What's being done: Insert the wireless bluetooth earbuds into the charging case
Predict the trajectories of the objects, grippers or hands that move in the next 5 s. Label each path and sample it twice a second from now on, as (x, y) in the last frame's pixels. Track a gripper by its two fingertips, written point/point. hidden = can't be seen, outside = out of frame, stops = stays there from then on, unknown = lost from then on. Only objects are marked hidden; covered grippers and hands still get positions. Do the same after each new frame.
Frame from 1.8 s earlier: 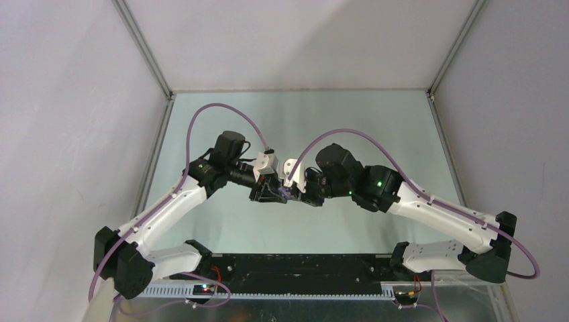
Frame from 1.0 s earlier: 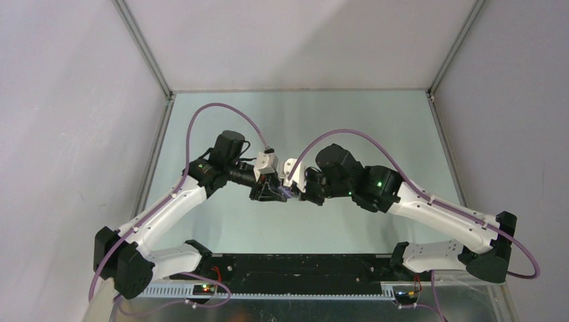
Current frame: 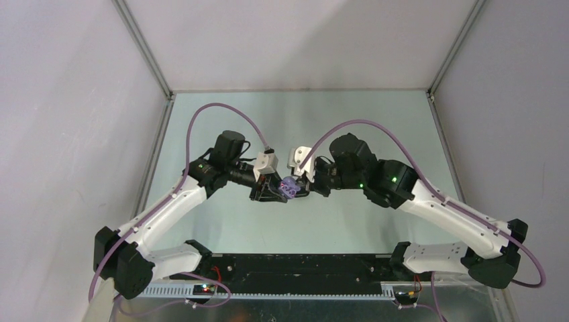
purple charging case: (289, 187) (288, 189) (287, 189) (288, 189) (288, 188) (287, 188) (288, 188) (289, 188) (287, 188) (273, 153) (262, 129)
robot's left gripper: (289, 193)/(288, 200) (290, 193)/(288, 201) (289, 194)/(287, 202) (289, 193)/(288, 201) (289, 193)/(288, 201) (289, 194)/(288, 201) (289, 194)/(288, 202) (289, 194)/(288, 202) (291, 193)/(289, 200) (274, 160)/(276, 166) (259, 131)/(264, 131)
robot's right gripper: (296, 183)/(296, 182) (294, 191)/(294, 191) (292, 196)/(292, 196) (297, 196)/(297, 195) (295, 191)/(295, 189) (292, 194)/(293, 190) (295, 195)/(295, 191) (301, 167)/(303, 161) (295, 188)/(296, 182) (325, 170)/(336, 149) (342, 160)/(360, 142)

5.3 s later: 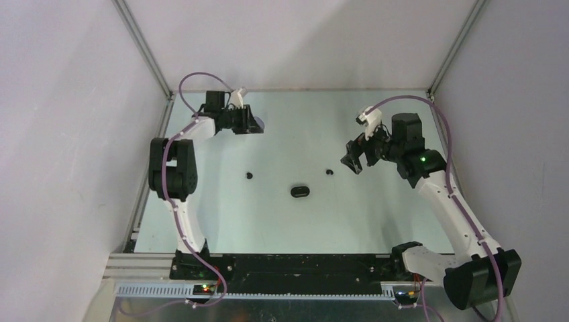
purple charging case: (258, 124) (273, 130) (286, 135) stops
robot's left gripper: (259, 131)/(263, 131) (281, 134)/(284, 132) (289, 145)/(292, 142) (287, 146)/(296, 138) (281, 148)/(293, 143) (243, 123)/(259, 140) (235, 160)/(250, 180) stops
robot's right gripper: (342, 160)/(359, 142) (341, 160)/(359, 143) (342, 159)/(360, 142) (343, 158)/(361, 141) (334, 170)/(348, 149) (306, 195)/(307, 171) (301, 200)/(302, 178) (306, 186)/(309, 164) (309, 176)/(315, 154) (309, 177)/(315, 156) (298, 194)/(299, 172)

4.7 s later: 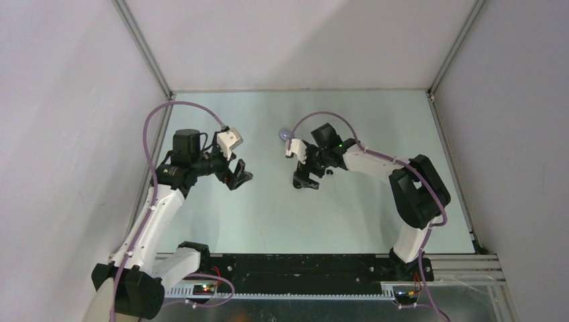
black charging case: (298, 181) (298, 182) (297, 182) (301, 181) (304, 179) (304, 178) (301, 178) hidden hidden (292, 158) (294, 148)
robot's left gripper: (237, 157)/(252, 176) (237, 157)/(252, 176) (237, 157)/(252, 176) (240, 155)/(255, 171) (257, 139)/(269, 147) (287, 158)/(294, 167) (292, 167)/(297, 175) (295, 172)/(297, 177) (296, 175)/(297, 177) (294, 168)/(295, 171) (295, 141)/(297, 146)
robot's right gripper: (303, 186)/(306, 164) (299, 193)/(301, 171) (298, 192)/(299, 171) (302, 189)/(304, 173) (302, 176)/(303, 156) (300, 180)/(300, 159) (299, 179)/(299, 158) (295, 183)/(295, 161) (296, 184)/(295, 161) (312, 164)/(320, 137) (301, 166)/(303, 145)

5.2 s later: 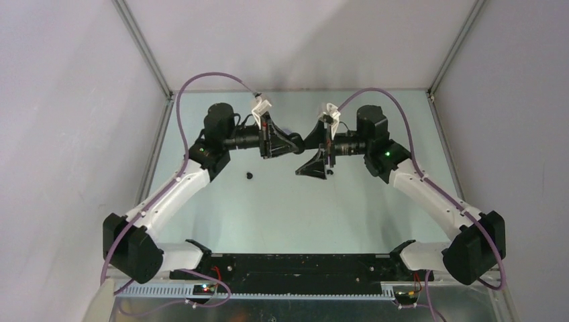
black charging case: (295, 143) (295, 142) (292, 143) (294, 147) (294, 147) (296, 149) (298, 150) (299, 148) (298, 153) (297, 157) (296, 160)
robot's left gripper: (298, 144)/(299, 147) (295, 144)/(295, 147) (294, 144)/(294, 148) (296, 146)/(296, 150) (296, 147)/(297, 151) (297, 148)/(298, 153) (297, 143)/(298, 158) (296, 155)/(299, 171) (298, 162)/(298, 174) (299, 162)/(298, 173) (300, 164)/(299, 178)
robot's right gripper: (295, 171)/(297, 148) (303, 165)/(302, 144) (307, 162)/(305, 144) (303, 154)/(299, 142) (298, 155)/(297, 148) (299, 156)/(299, 151) (303, 159)/(302, 153) (305, 157)/(305, 152) (301, 169)/(301, 164) stops

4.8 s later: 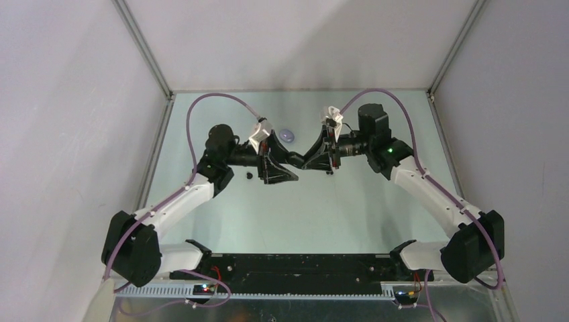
black charging case: (296, 160) (296, 160) (296, 161) (297, 162) (297, 163) (298, 167) (299, 169) (300, 168) (300, 167) (287, 168) (284, 171)
robot's left gripper: (300, 163)/(298, 178) (301, 163)/(300, 175) (301, 163)/(300, 171) (301, 165)/(300, 172) (301, 167)/(301, 172) (301, 171)/(301, 176) (301, 173)/(301, 178) (301, 173)/(301, 178) (299, 172)/(299, 178) (285, 170)/(284, 176) (280, 182)/(279, 188)
robot's right gripper: (301, 165)/(301, 160) (302, 165)/(302, 160) (302, 166)/(301, 161) (302, 167)/(302, 162) (303, 168)/(302, 163) (302, 172)/(301, 153) (298, 169)/(302, 147) (305, 161)/(311, 138) (328, 147)/(337, 125) (334, 155)/(346, 142) (334, 172)/(344, 159)

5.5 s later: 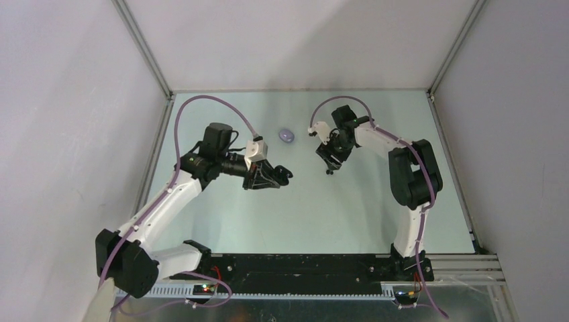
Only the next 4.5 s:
black earbud: (330, 172) (329, 172) (327, 173) (327, 173) (326, 176) (327, 172) (328, 158) (314, 153) (298, 168) (294, 175)
robot's right gripper: (330, 169)/(337, 158) (332, 171)/(337, 162) (331, 170)/(336, 162) (328, 170)/(333, 162) (326, 176)/(329, 170) (326, 176)/(326, 176) (334, 149)/(334, 149) (318, 152)/(318, 152) (301, 168)/(301, 167) (294, 178)/(294, 177)

